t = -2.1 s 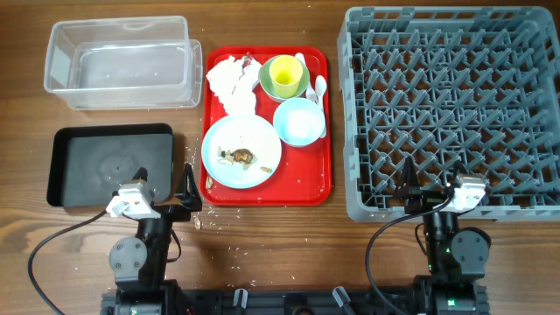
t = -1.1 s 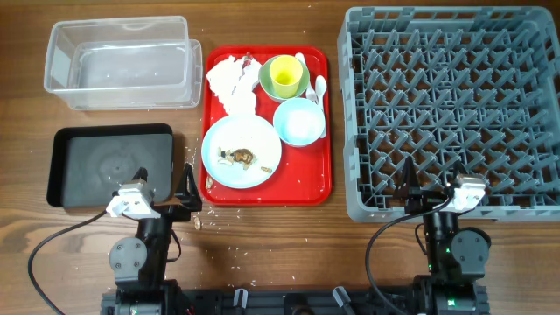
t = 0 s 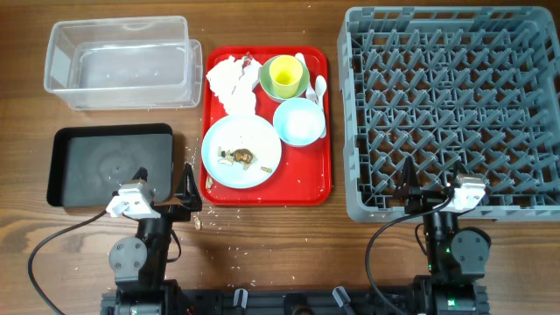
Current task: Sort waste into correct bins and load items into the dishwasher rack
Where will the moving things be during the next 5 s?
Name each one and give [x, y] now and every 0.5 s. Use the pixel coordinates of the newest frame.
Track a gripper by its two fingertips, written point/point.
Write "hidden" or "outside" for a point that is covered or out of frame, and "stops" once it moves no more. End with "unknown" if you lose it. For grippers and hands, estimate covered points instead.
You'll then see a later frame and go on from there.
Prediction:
robot's left gripper: [145, 169]/[187, 165] [145, 169]/[187, 165] [156, 166]/[194, 166] [186, 166]/[208, 172] [182, 150]/[214, 134] [224, 146]/[257, 136] [224, 145]/[258, 136] [222, 141]/[262, 133] [194, 113]/[236, 101] stops

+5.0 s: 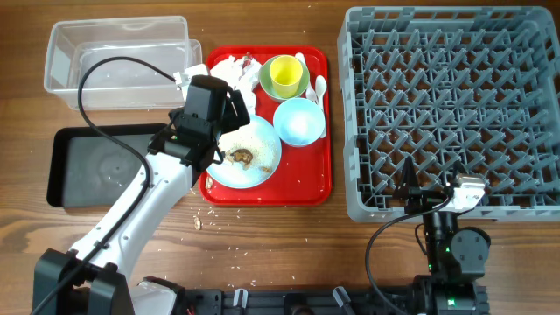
large white napkin: [237, 88] [237, 88] [237, 88] [237, 88] [225, 60] [213, 31] [108, 42] [114, 71] stops
robot's left gripper: [195, 111]/[237, 99] [210, 89]/[243, 83] [226, 66]/[267, 68] [229, 89]/[257, 90] [248, 92]/[248, 92] [207, 48]/[207, 48] [93, 53]/[112, 24] [208, 50]/[234, 37] [210, 75]/[241, 69] [217, 86]/[242, 83] [230, 89]/[233, 89]

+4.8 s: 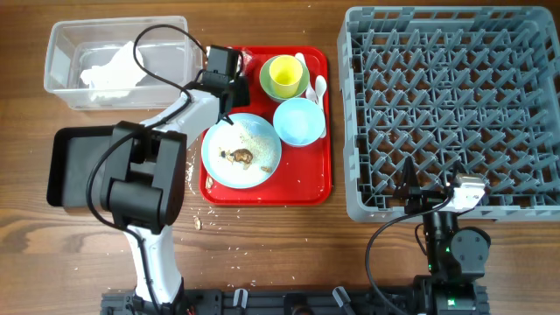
red wrapper: [238, 72] hidden [225, 75] [225, 75] [225, 75] hidden hidden hidden [120, 76] [116, 81] [114, 83]
robot's left gripper: [219, 91]/[242, 89] [230, 79]/[230, 79] [182, 37]/[182, 37] [190, 48]/[218, 31] [216, 83]/[243, 79] [226, 85]/[231, 84] [217, 40]/[217, 40] [129, 48]/[131, 35] [73, 83]/[85, 33] [41, 165]/[45, 111] [41, 165]/[46, 111]
robot's right gripper: [409, 159]/[454, 162] [409, 159]/[454, 162] [409, 159]/[454, 162] [409, 159]/[454, 162] [409, 159]/[454, 162] [409, 159]/[454, 162] [409, 159]/[454, 162] [409, 159]/[454, 162] [409, 159]/[454, 162] [411, 156]/[456, 159] [420, 168]/[400, 159]

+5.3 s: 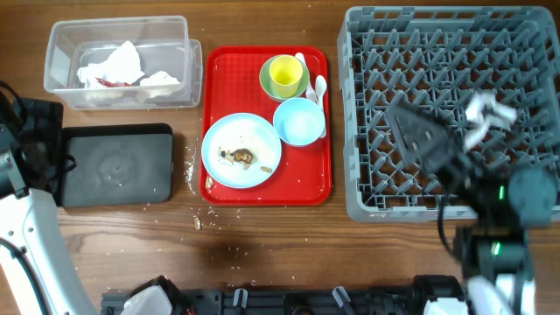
light blue bowl: [298, 122] [298, 122] [298, 122] [298, 122] [297, 128] [353, 108] [446, 68] [417, 101] [439, 120] [436, 129] [436, 129]
robot's right gripper: [386, 107]/[396, 101] [265, 105]/[308, 100] [260, 111]/[295, 110] [266, 129]/[285, 129] [275, 132]/[276, 132] [298, 91]/[298, 91] [446, 56]/[446, 57] [420, 85]/[420, 85] [472, 94]/[489, 113] [449, 86]/[457, 93] [258, 88]/[292, 73]

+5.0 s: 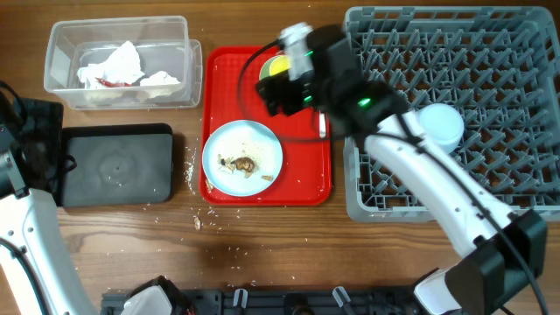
yellow cup: [285, 74] [285, 74] [285, 74] [285, 74] [342, 58] [426, 40] [426, 52] [433, 56] [438, 67] [438, 70] [441, 74]
robot's right gripper: [258, 88]/[292, 73] [243, 85]/[273, 69] [263, 77]/[277, 70] [271, 76]/[272, 75] [310, 16]/[311, 16] [453, 33]/[453, 33] [445, 37]/[445, 37] [450, 48]/[450, 48] [496, 40]/[499, 51] [429, 28]/[430, 28] [445, 58]/[445, 58]

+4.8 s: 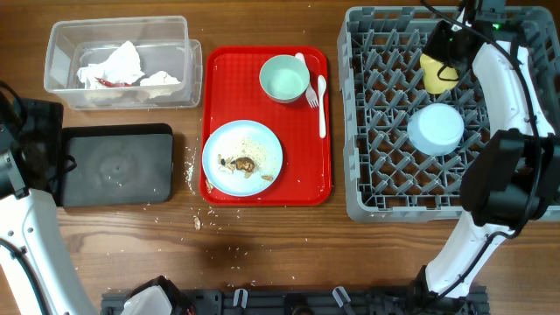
green bowl: [284, 79] [284, 79] [284, 79] [284, 79] [283, 80] [288, 88] [326, 111] [364, 133] [392, 154] [408, 170] [419, 178]
robot's right gripper: [437, 49]/[438, 49] [471, 61]/[472, 62] [306, 36]/[339, 32] [243, 89]/[271, 75] [255, 96]/[266, 90] [259, 89]/[259, 89] [415, 62]/[415, 62] [392, 127]/[392, 127] [401, 137]/[401, 137] [425, 151]/[437, 163] [433, 155]/[435, 157]

